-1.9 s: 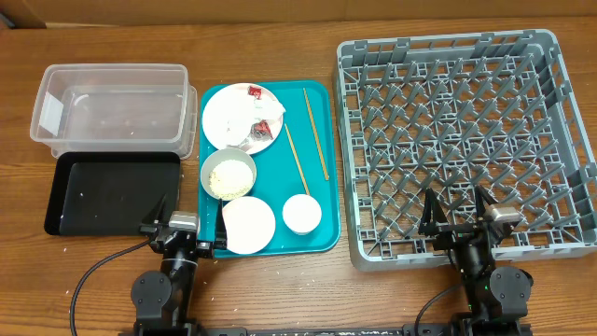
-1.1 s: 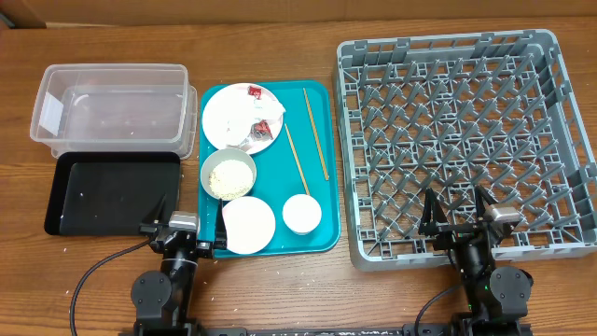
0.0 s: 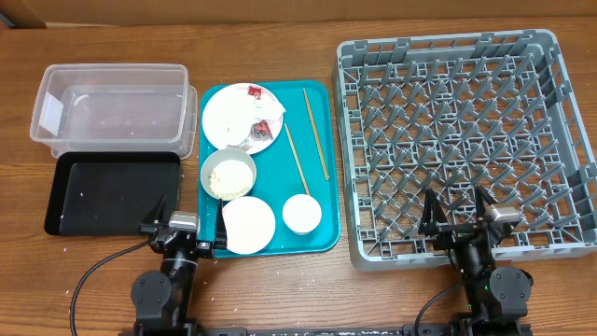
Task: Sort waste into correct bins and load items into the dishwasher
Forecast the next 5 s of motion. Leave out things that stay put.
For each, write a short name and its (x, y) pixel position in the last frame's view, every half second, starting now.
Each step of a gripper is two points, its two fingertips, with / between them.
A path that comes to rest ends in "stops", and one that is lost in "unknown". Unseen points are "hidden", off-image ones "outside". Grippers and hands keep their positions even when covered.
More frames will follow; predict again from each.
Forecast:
robot's left gripper: (168, 195)/(219, 200) (168, 195)/(219, 200) (168, 195)/(219, 200) (168, 195)/(219, 200) (168, 195)/(219, 200) (168, 195)/(219, 200) (166, 194)/(218, 200) (165, 177)/(221, 189) (165, 93)/(218, 104) (207, 89)/(248, 89) (234, 123)/(274, 122)
robot's right gripper: (430, 190)/(476, 186) (430, 190)/(476, 186) (430, 190)/(476, 186) (430, 190)/(476, 186) (430, 190)/(476, 186) (430, 190)/(476, 186) (429, 190)/(476, 186) (433, 184)/(484, 170) (436, 123)/(489, 118) (415, 105)/(461, 105) (411, 112)/(457, 112)

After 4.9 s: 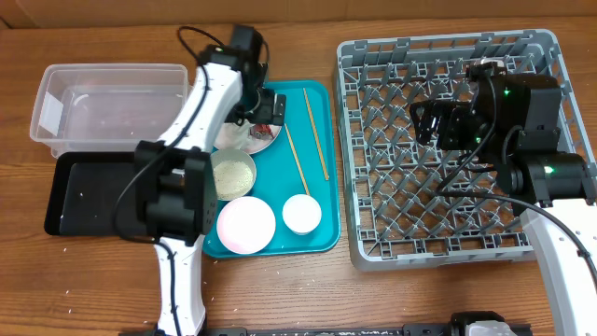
crumpled white napkin: (246, 117) (244, 120) (240, 126) (169, 108) (139, 103) (145, 111) stops
red foil wrapper: (260, 131) (259, 131) (256, 133) (187, 104) (161, 96) (172, 108) hidden (172, 108) stops
grey bowl: (229, 175) (229, 175) (229, 175) (229, 175) (229, 175) (229, 175) (229, 175) (229, 175) (232, 175) (229, 158) (164, 153)
white rice: (230, 178) (230, 178) (230, 178) (230, 178) (230, 178) (230, 178) (230, 178) (230, 178) (234, 180) (231, 163) (167, 159)
robot's left gripper: (238, 121)/(278, 121) (233, 123)/(262, 120) (248, 123)/(248, 123) (167, 68)/(169, 67) (136, 110)/(169, 91) (128, 100)/(170, 79) (215, 119)/(256, 110) (248, 163)/(278, 160) (258, 174)/(263, 174) (257, 160)/(257, 160) (191, 138)/(191, 138)

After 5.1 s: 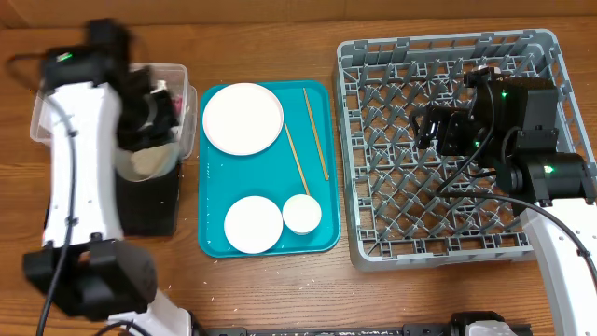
grey bowl: (147, 153) (165, 182) (132, 173) (106, 166) (104, 164) (112, 163) (152, 155) (204, 160) (233, 171) stops
white rice: (151, 159) (160, 188) (135, 200) (114, 209) stops
robot's left gripper: (174, 140)/(174, 140) (176, 166)/(176, 166) (124, 168)/(124, 168) (95, 154)/(95, 154) (90, 150)/(90, 150) (92, 150)/(92, 150) (151, 132)/(151, 132) (243, 133)/(243, 133) (259, 175)/(260, 175) (253, 159)/(273, 163) (283, 190)/(301, 201)

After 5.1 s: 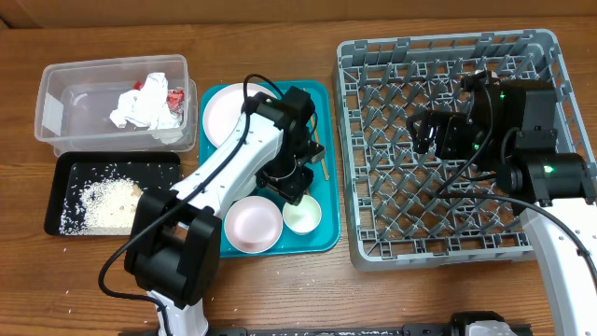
white cup: (301, 214) (300, 212) (301, 210) (307, 191) (311, 147) (312, 116) (317, 113) (324, 118) (347, 153) (370, 188) (387, 218)
robot's left gripper: (283, 194)/(299, 203) (289, 194)/(298, 199) (290, 198)/(295, 201) (288, 201)/(288, 201) (300, 147)/(300, 147) (297, 113)/(297, 113) (304, 114)/(304, 113) (309, 117)/(309, 112) (276, 103)/(279, 96) (255, 120)/(270, 114) (243, 122)/(260, 116)
robot's right gripper: (408, 123)/(453, 123) (408, 123)/(453, 123) (408, 123)/(453, 123) (405, 123)/(448, 123) (376, 117)/(402, 108) (338, 125)/(343, 105) (318, 122)/(324, 101) (319, 117)/(324, 103) (350, 120)/(367, 123) (374, 187)/(404, 193) (380, 207)/(411, 215)

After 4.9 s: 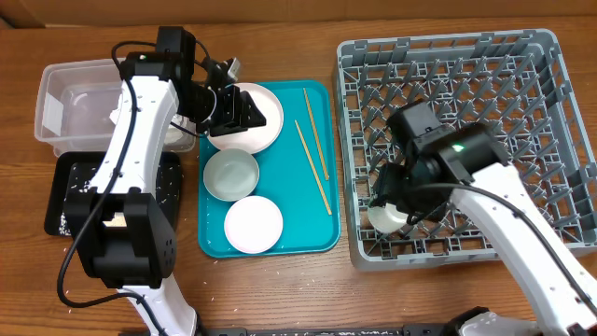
grey bowl: (231, 175) (231, 175) (231, 175) (231, 175) (231, 175) hidden hidden hidden (410, 45) (398, 54) (384, 69)
small pale pink dish: (254, 224) (254, 224) (254, 224) (254, 224) (254, 224) (258, 224) (264, 223) (269, 222) stops
white cup: (388, 216) (383, 227) (379, 236) stops
robot's left gripper: (248, 127)/(264, 121) (226, 95)/(249, 91) (214, 95)/(238, 92) (157, 81)/(195, 75) (136, 82)/(180, 73) (133, 83)/(181, 72) stops
robot's right gripper: (380, 203)/(411, 211) (366, 213)/(405, 220) (348, 169)/(390, 176) (272, 130)/(304, 129) (255, 166)/(275, 163) (260, 172)/(264, 171) (276, 135)/(276, 135) (409, 54)/(409, 54) (426, 41)/(427, 41) (413, 53)/(413, 52) (387, 69)/(391, 66)

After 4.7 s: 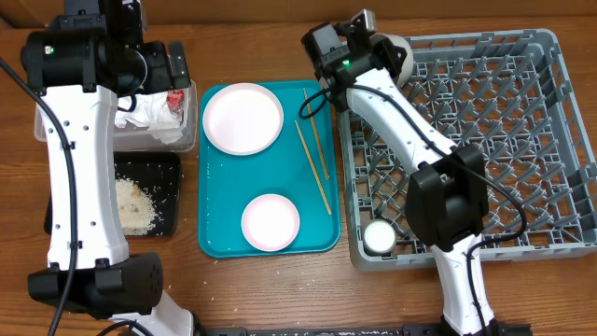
grey bowl: (391, 60) (380, 75) (369, 90) (363, 99) (363, 99) hidden (363, 99) stops
small pale pink dish: (271, 222) (271, 222) (271, 222) (273, 209) (278, 176) hidden (408, 109) (404, 123) (393, 142) (381, 165) (374, 179)
robot's right gripper: (403, 58)/(404, 58) (366, 80)/(385, 64) (306, 118)/(345, 95) (287, 218)/(307, 211) (303, 186)/(304, 186) (429, 88)/(429, 88) (429, 126)/(429, 126) (424, 132)/(424, 132) (400, 149)/(409, 147) (324, 153)/(372, 140) (262, 92)/(301, 89)

